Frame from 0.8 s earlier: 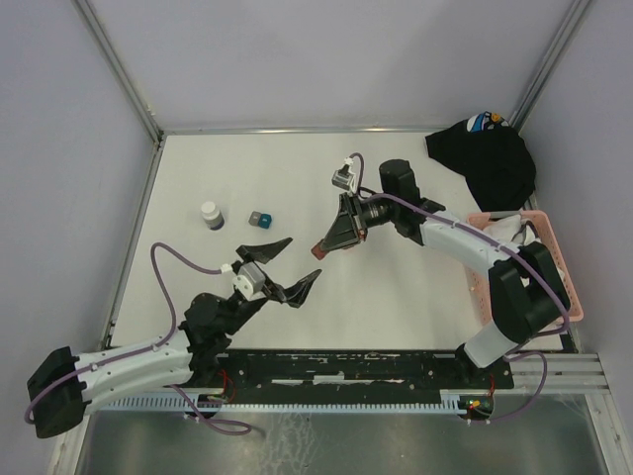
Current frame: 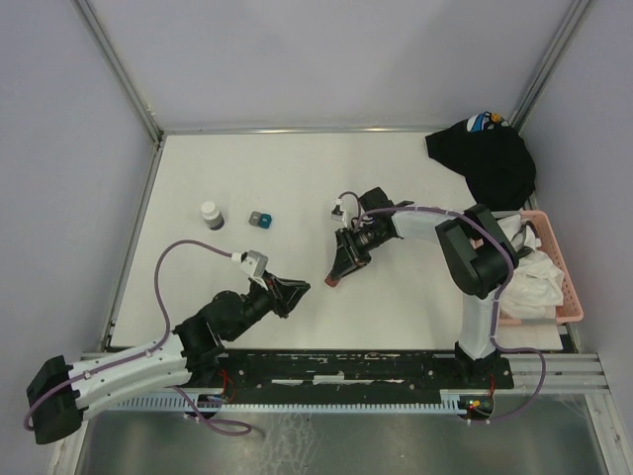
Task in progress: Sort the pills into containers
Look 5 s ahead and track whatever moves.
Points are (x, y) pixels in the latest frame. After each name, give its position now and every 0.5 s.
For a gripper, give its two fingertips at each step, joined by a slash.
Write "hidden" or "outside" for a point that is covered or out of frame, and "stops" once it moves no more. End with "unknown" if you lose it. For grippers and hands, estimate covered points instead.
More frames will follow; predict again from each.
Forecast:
robot's left gripper: (306, 282)/(308, 283) (310, 290)/(310, 290) (318, 277)/(318, 277) (326, 290)/(326, 290) (323, 278)/(323, 278) (325, 287)/(325, 287) (328, 279)/(328, 279) (331, 282)/(331, 282) (316, 269)/(320, 270) (306, 274)/(310, 275) (293, 261)/(316, 268)
robot's right gripper: (332, 278)/(336, 278) (333, 283)/(337, 283) (332, 283)/(337, 283) (333, 283)/(337, 283) (332, 282)/(337, 282) (332, 282)/(337, 282) (332, 282)/(336, 283) (333, 281)/(337, 281) (332, 280)/(338, 281) (336, 276)/(345, 274) (349, 251)/(358, 243)

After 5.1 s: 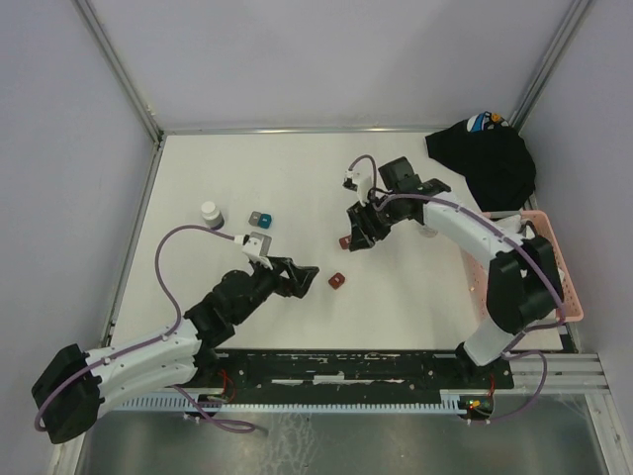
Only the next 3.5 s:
robot's left gripper: (292, 259)/(316, 266) (291, 225)/(314, 235) (279, 206)/(305, 220) (260, 204)/(287, 219) (257, 205)/(284, 220) (262, 210)/(290, 223) (263, 206)/(291, 219) (259, 204)/(288, 216)
robot's right gripper: (351, 248)/(360, 239) (388, 210)/(412, 183) (403, 172)/(436, 147) (409, 171)/(444, 151) (410, 172)/(445, 153) (401, 181)/(434, 162) (401, 181)/(433, 158) (405, 179)/(438, 156)

